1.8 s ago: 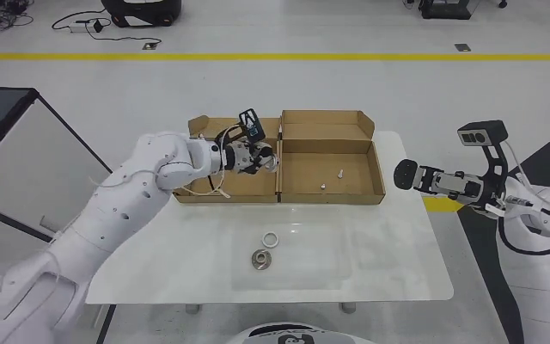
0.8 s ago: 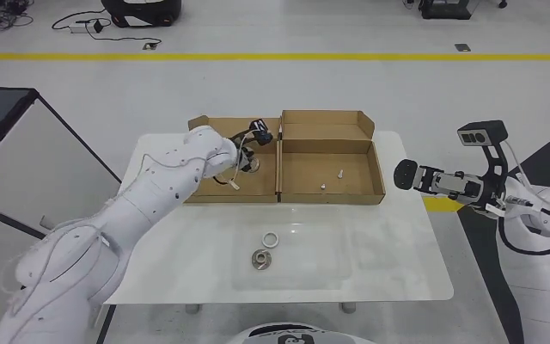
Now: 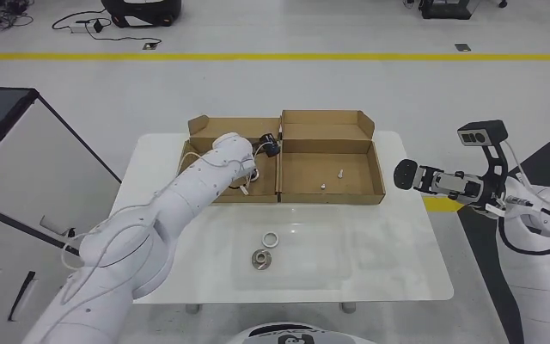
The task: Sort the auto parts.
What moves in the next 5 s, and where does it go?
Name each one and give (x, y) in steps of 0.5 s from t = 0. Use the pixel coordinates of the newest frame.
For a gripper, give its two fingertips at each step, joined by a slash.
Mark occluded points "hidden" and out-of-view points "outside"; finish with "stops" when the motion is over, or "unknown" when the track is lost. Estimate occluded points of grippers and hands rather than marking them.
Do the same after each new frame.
robot's left gripper: (248, 169)/(248, 170) (234, 143)/(254, 176) (232, 128)/(254, 165) (237, 145)/(255, 190) (255, 165)/(268, 217) (265, 188)/(269, 241) (266, 199)/(265, 251) (264, 211)/(263, 248) (268, 217)/(266, 243) (274, 217)/(269, 242) (274, 218)/(269, 243)

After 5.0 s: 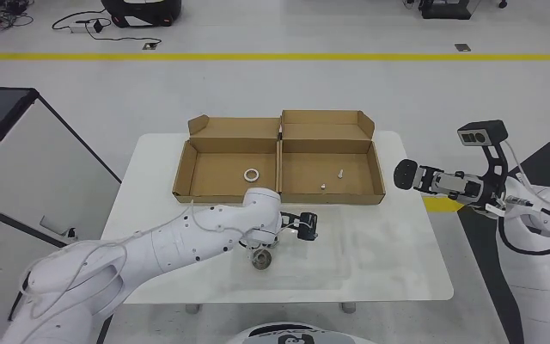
white ring: (271, 240) (271, 241) (273, 244) (276, 248) (276, 247) (276, 247) (275, 245) (281, 230) (279, 213) (267, 193) (254, 174)
robot's left gripper: (274, 218)/(269, 243) (275, 219)/(270, 246) (280, 224)/(274, 253) (277, 227)/(273, 249) (278, 230)/(275, 247) (278, 233)/(275, 247) (276, 238)/(276, 239) (280, 224)/(280, 225) (285, 201)/(285, 202) (271, 179)/(271, 180) (255, 166)/(255, 167)

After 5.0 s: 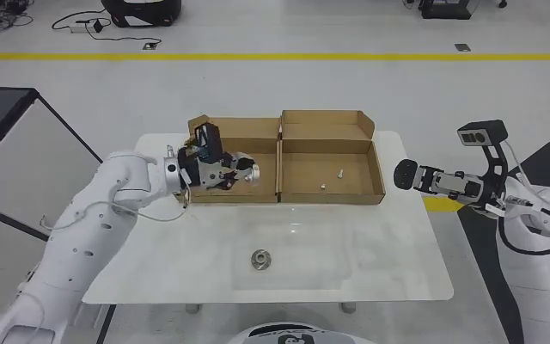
white ring: (254, 174) (227, 150) (174, 152) (130, 154) (111, 157) (146, 161) (147, 161) (148, 160) (154, 153) (145, 148) (123, 144)
robot's left gripper: (255, 166)/(255, 167) (230, 138)/(230, 139) (177, 135)/(177, 137) (140, 143)/(140, 145) (108, 132)/(108, 134) (155, 142)/(155, 144) (151, 141)/(151, 143) (151, 141)/(151, 143) (162, 132)/(164, 143) (152, 133)/(152, 134) (125, 124)/(124, 125)

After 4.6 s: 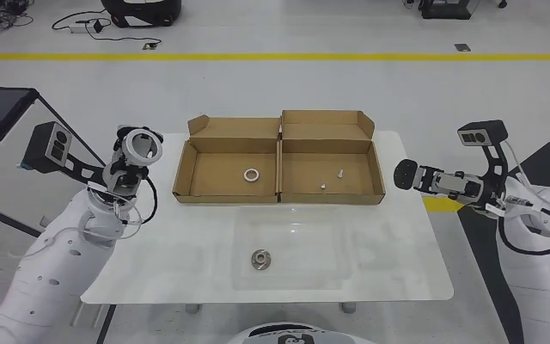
white ring: (143, 147) (119, 144) (160, 140) (202, 136) (238, 138) (244, 132) (237, 155) (233, 167) (233, 168) (233, 168) hidden
robot's left gripper: (147, 131)/(147, 132) (125, 125)/(125, 126) (180, 143)/(180, 144) (214, 135)/(215, 136) (238, 129)/(238, 130) (243, 123)/(243, 124) (233, 152)/(233, 153) (228, 161)/(228, 162) (227, 161)/(231, 167) (216, 134)/(239, 168) (221, 133)/(243, 173)

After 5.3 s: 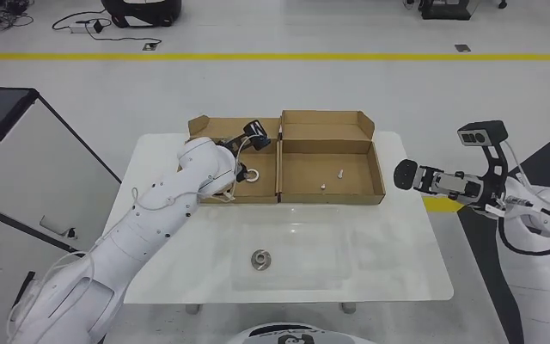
robot's left gripper: (223, 139)/(249, 180) (231, 146)/(253, 190) (253, 173)/(267, 225) (265, 195)/(271, 247) (273, 211)/(275, 266) (270, 221)/(270, 271) (266, 233)/(266, 273) (263, 240)/(263, 271) (259, 246)/(259, 266) (266, 245)/(266, 254) (271, 242)/(270, 258)

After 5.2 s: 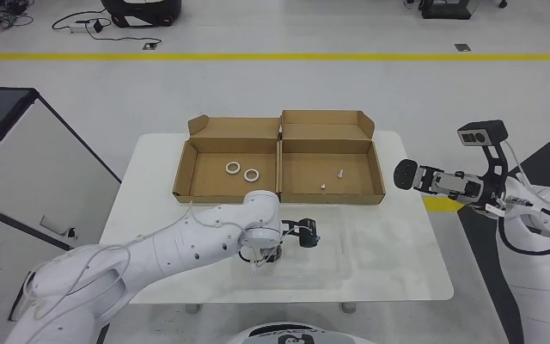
metal flange: (272, 252) (273, 252) (273, 252) (273, 252) (274, 252) (275, 250) (275, 250) (274, 246) (272, 237) (270, 228) (269, 222)
robot's left gripper: (272, 241)/(272, 259) (272, 240)/(273, 262) (271, 239)/(272, 263) (271, 240)/(272, 264) (272, 243)/(272, 260) (272, 241)/(273, 259) (273, 240)/(274, 259) (273, 242)/(274, 258) (275, 244)/(276, 252) (274, 227)/(274, 236) (264, 210)/(265, 220)

